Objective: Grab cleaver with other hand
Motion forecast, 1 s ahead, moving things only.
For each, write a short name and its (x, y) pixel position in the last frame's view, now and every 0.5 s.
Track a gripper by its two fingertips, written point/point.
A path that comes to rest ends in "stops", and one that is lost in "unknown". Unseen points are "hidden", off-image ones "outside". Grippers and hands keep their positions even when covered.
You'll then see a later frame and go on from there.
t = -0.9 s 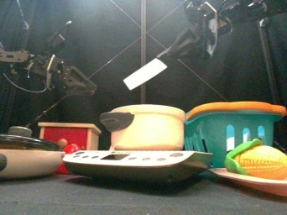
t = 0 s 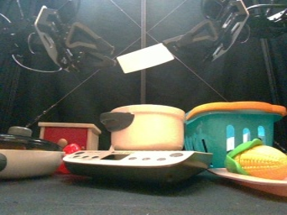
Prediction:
left gripper: (113, 50)/(116, 63) (129, 60)/(123, 67) (128, 58)/(126, 61)

